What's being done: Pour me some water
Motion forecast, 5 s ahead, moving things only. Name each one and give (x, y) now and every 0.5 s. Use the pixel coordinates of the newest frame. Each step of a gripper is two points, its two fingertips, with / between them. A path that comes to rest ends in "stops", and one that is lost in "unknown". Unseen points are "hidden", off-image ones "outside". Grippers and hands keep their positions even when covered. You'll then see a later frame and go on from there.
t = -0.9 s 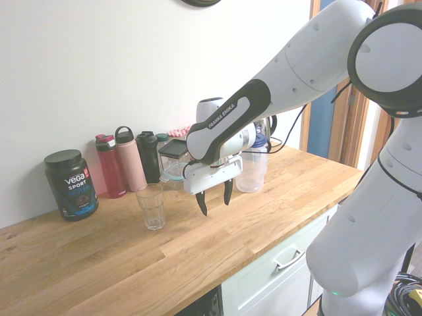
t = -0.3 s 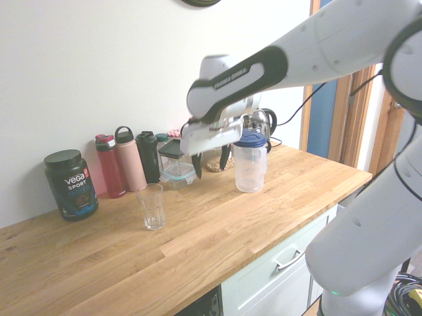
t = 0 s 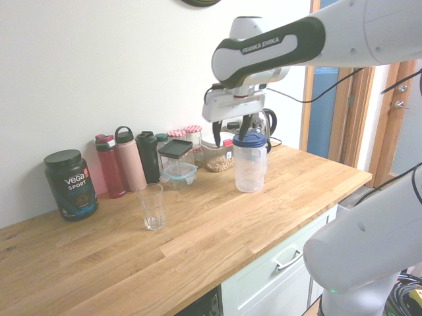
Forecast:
clear pitcher with blue lid: (251, 162) (251, 162) (251, 162) (251, 162) (251, 162) (250, 162) (248, 158) (237, 137) (193, 140) (179, 155) (183, 158)
robot gripper: (218, 147)/(241, 141) (256, 136)/(276, 130) (259, 158)/(279, 151) (256, 169)/(275, 162) (255, 163)/(268, 158) (259, 163)/(268, 159) (257, 160)/(265, 156) (249, 133)/(254, 130) (208, 130)/(212, 127) (193, 140)/(195, 137) (194, 142)/(195, 139)

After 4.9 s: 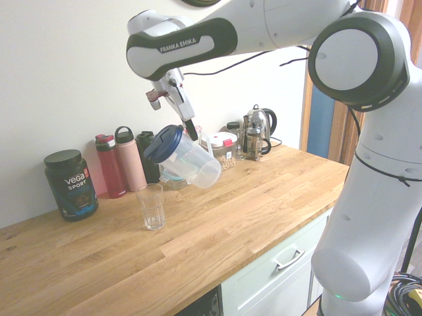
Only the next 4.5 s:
clear pitcher with blue lid: (183, 157) (183, 161) (183, 162) (182, 164) (184, 163) (207, 153) (226, 145) (229, 152) (233, 146) (235, 157)
robot gripper: (194, 141)/(196, 138) (191, 146)/(193, 143) (190, 147)/(192, 144) (190, 149)/(192, 145) (193, 149)/(195, 145) (218, 140)/(220, 136) (240, 134)/(243, 131) (240, 146)/(245, 142) (241, 146)/(250, 142) (243, 157)/(253, 153)

